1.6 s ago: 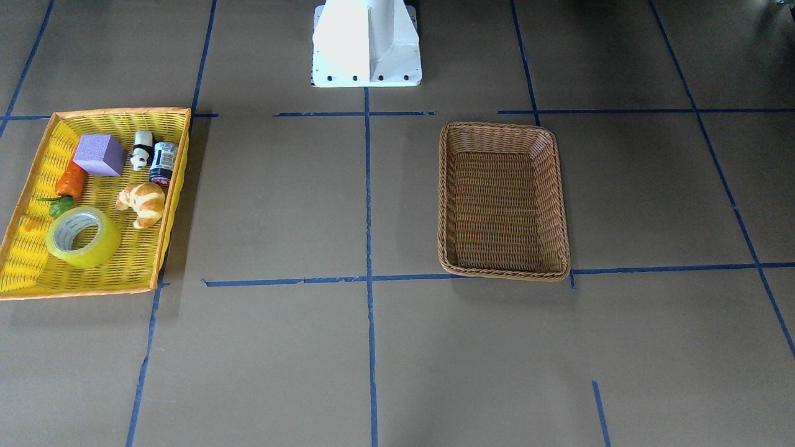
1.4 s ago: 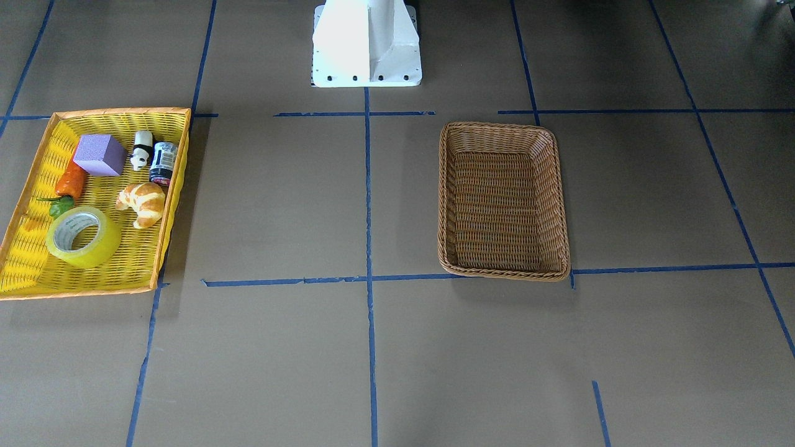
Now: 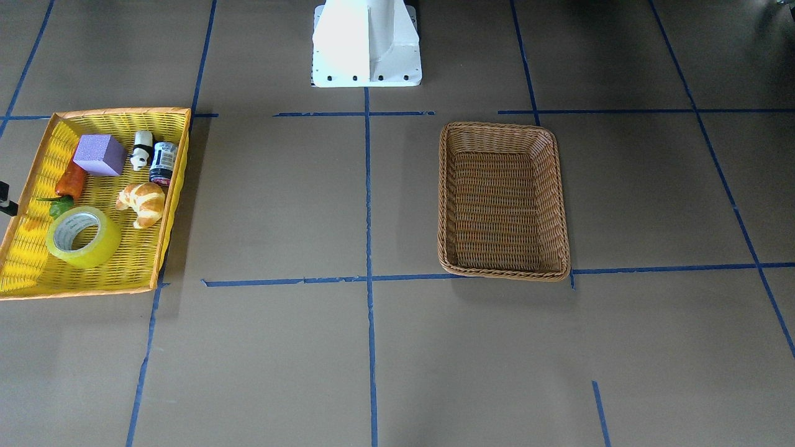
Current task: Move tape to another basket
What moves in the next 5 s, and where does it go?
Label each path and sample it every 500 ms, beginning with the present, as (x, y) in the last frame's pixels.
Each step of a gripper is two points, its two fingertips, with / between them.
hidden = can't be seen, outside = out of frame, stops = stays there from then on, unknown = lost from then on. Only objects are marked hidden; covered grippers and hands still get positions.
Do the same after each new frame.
yellow tape roll: (83, 237) (83, 237) (83, 237) (86, 234) (104, 211) (121, 189) (141, 166) (219, 124) (279, 77) (329, 37) (342, 25)
robot's left gripper: outside outside outside outside outside outside (755, 155)/(719, 142) (591, 153)/(552, 138) (468, 108)/(433, 75) (425, 51)/outside outside
robot's right gripper: (13, 209)/outside (62, 239)/(14, 247) (74, 237)/(29, 244) (73, 237)/(40, 242) (67, 237)/(58, 238) (80, 216)/(72, 218) (128, 168)/(121, 170) (223, 132)/(217, 136) (295, 93)/(290, 99) (321, 41)/(318, 48) (345, 7)/(343, 14)

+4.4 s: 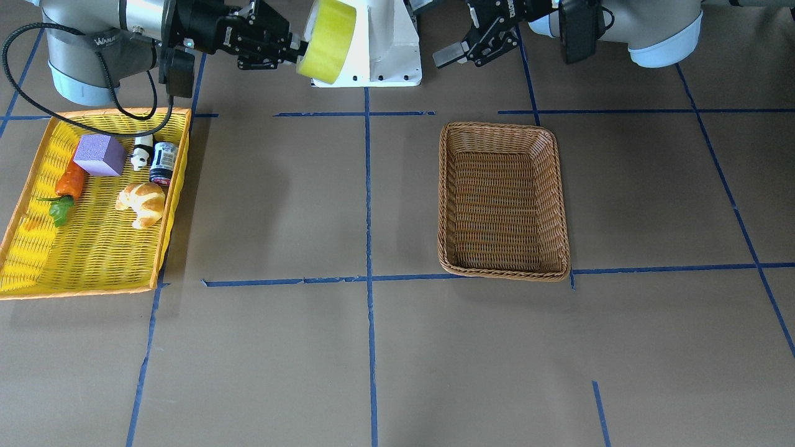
yellow tape roll: (327, 40) (339, 28) (351, 16) (364, 4) (369, 2) (373, 1) (379, 2) (405, 19) (437, 58) (475, 130) (495, 151)
robot's left gripper: (431, 61)/(408, 11) (391, 1)/outside outside outside outside outside outside outside (422, 48)/(422, 48) (460, 136)/(460, 136) (477, 162)/(476, 162)
robot's right gripper: (316, 53)/(312, 60) (341, 11)/(339, 19) outside/(349, 2) outside outside outside outside outside/(328, 12) (268, 49)/(261, 78) (201, 117)/(185, 137) (182, 135)/(166, 150)

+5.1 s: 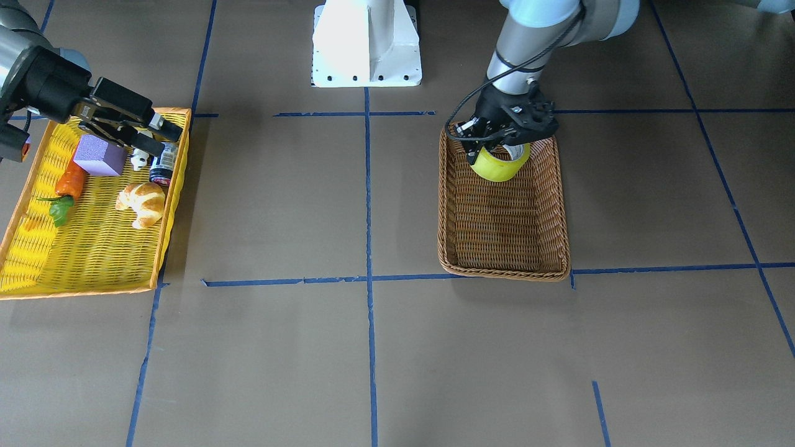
yellow tape roll: (499, 155) (501, 171) (502, 186) (503, 199) stops
robot's left gripper: (475, 163)/(475, 164) (479, 186)/(479, 186) (481, 200)/(480, 200) (482, 206)/(479, 207) (492, 205)/(473, 208) (586, 197)/(538, 199) outside/(741, 197) outside outside outside outside
robot's right gripper: (182, 138)/(165, 152) (182, 144)/(166, 157) (186, 148)/(169, 160) (191, 155)/(174, 165) (185, 159)/(168, 169) (137, 185)/(115, 190) (58, 213)/(21, 219) outside outside outside outside

